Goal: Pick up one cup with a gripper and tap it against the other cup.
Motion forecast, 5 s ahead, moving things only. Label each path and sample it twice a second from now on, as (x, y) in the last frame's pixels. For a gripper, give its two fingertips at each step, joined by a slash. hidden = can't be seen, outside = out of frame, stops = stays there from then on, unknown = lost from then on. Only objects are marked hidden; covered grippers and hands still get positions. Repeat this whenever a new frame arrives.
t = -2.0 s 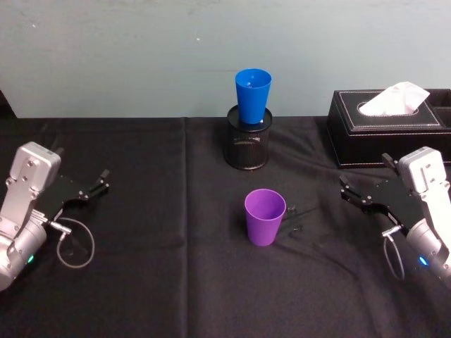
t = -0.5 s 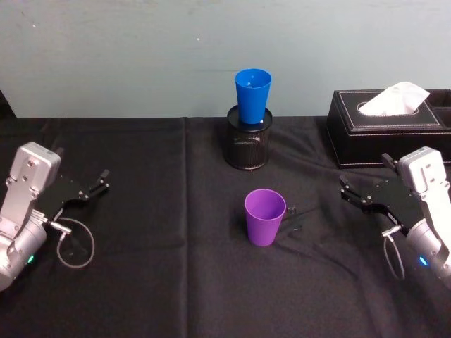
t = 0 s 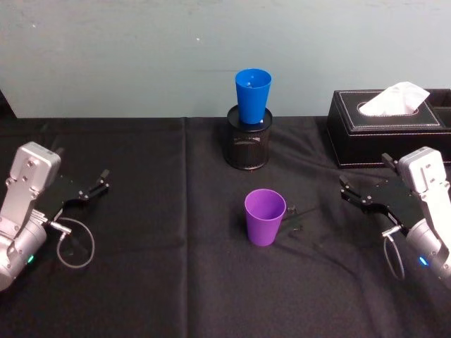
purple plastic cup: (264, 216) (264, 216) (264, 216) (264, 216) (264, 216) (264, 216) (264, 216) (264, 215) (266, 210) (273, 187) (276, 164)
robot's right gripper: (344, 179)/(384, 158) (341, 175)/(382, 154) (306, 234)/(341, 206) (272, 236)/(304, 207) (251, 226)/(281, 197) (242, 221)/(273, 194) (244, 220)/(275, 194) (246, 217)/(271, 196) (248, 213)/(271, 193) (256, 188)/(280, 168) (257, 162)/(282, 142)

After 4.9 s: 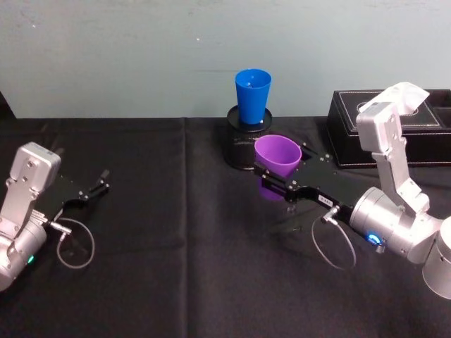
purple plastic cup: (276, 166) (274, 153) (274, 153) (274, 153) (274, 153) (274, 153) (274, 153) (271, 144) (267, 136) (258, 131) (256, 119)
robot's right gripper: (258, 166)/(282, 147) (256, 152)/(281, 132) (255, 152)/(281, 132) (256, 152)/(281, 132) (256, 152)/(281, 132) (256, 152)/(281, 132) (256, 152)/(281, 132) (256, 152)/(281, 132) (250, 137)/(276, 119) (240, 128)/(264, 113) (240, 115)/(265, 102)

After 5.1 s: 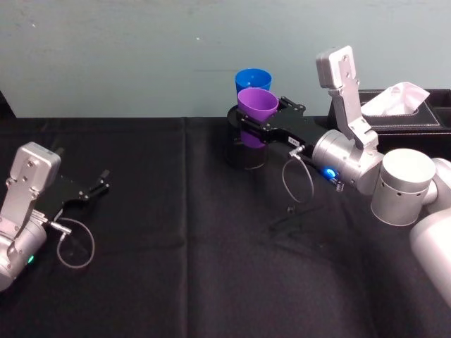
purple plastic cup: (256, 116) (255, 109) (253, 101) (252, 97) stops
robot's right gripper: (240, 113)/(264, 100) (238, 105)/(262, 92) (238, 97)/(262, 85) (237, 93)/(261, 81) stops

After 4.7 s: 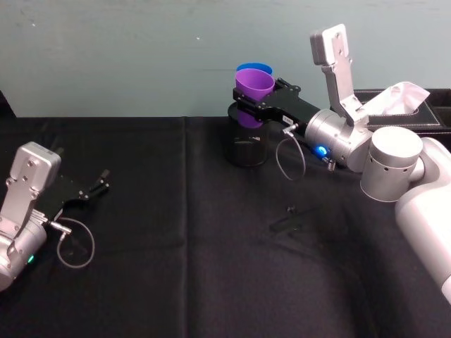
purple plastic cup: (252, 97) (250, 99) (248, 100) (251, 114) (261, 149) (270, 182) (273, 199) (273, 205) stops
robot's right gripper: (237, 93)/(261, 81) (237, 93)/(261, 81) (236, 94)/(261, 81) (231, 107)/(256, 92) (244, 151)/(268, 133) (253, 185)/(277, 165) (255, 202)/(279, 182) (255, 207)/(279, 188) (256, 208)/(279, 190) (252, 212)/(283, 187) (258, 183)/(293, 159)

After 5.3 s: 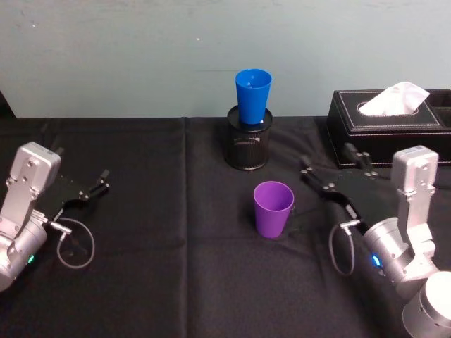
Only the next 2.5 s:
robot's right gripper: (307, 160)/(349, 148) (339, 175)/(384, 171) stops

